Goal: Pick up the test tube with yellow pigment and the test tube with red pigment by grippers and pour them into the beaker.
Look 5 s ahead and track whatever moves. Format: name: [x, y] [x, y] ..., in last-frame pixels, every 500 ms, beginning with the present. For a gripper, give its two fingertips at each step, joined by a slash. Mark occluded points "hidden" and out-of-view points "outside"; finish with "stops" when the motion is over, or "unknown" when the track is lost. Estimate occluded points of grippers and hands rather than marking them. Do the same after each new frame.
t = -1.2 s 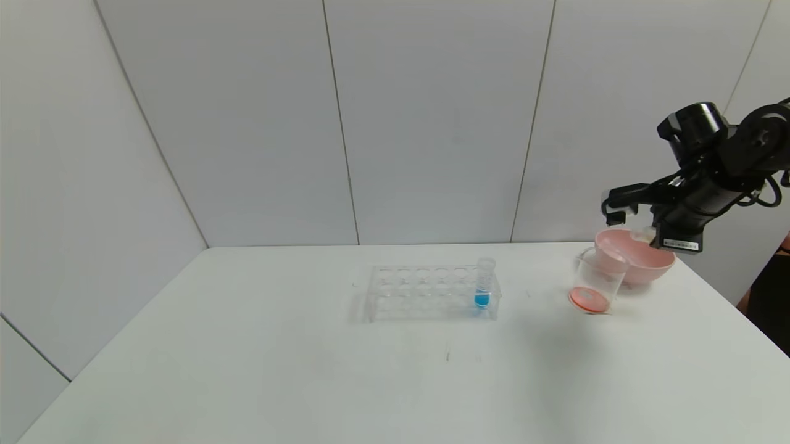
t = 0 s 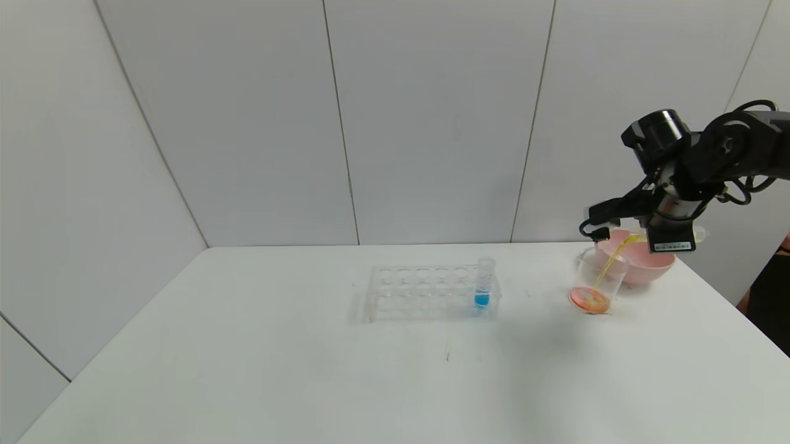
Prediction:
clear test tube for yellow pigment: [669, 236] [672, 232] [674, 229] [675, 227] [657, 229] [652, 233] [683, 214] [675, 202] [659, 215] [644, 230] [641, 235]
robot's right gripper: [655, 240]/[652, 226] [658, 239]/[654, 226] [659, 234]/[654, 221] [661, 233]/[656, 219] [646, 235]/[644, 221] [641, 229]/[647, 219] [673, 203]/[684, 198] [675, 186]/[688, 187] [656, 204]/[669, 205] [641, 216]/[654, 218] [640, 217]/[652, 218]

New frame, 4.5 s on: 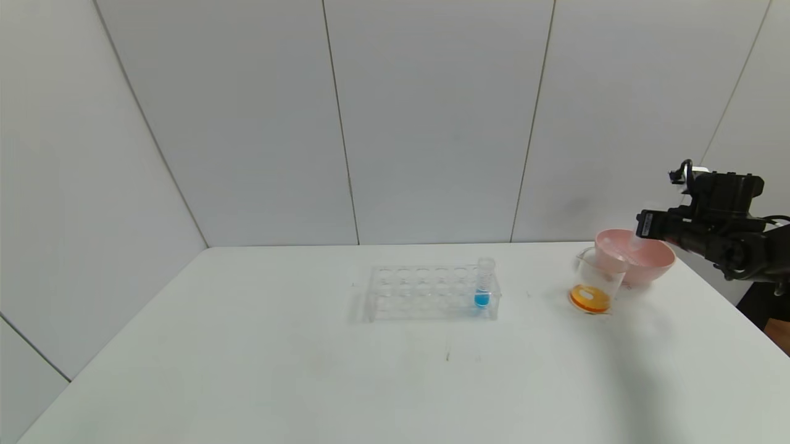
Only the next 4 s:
clear test tube for yellow pigment: [643, 231] [641, 235] [640, 242] [645, 259] stops
robot's right gripper: [641, 217]/[653, 218] [640, 217]/[652, 219] [632, 214]/[662, 217] [612, 206]/[653, 210] [576, 214]/[624, 215] [646, 206]/[710, 205] outside outside outside

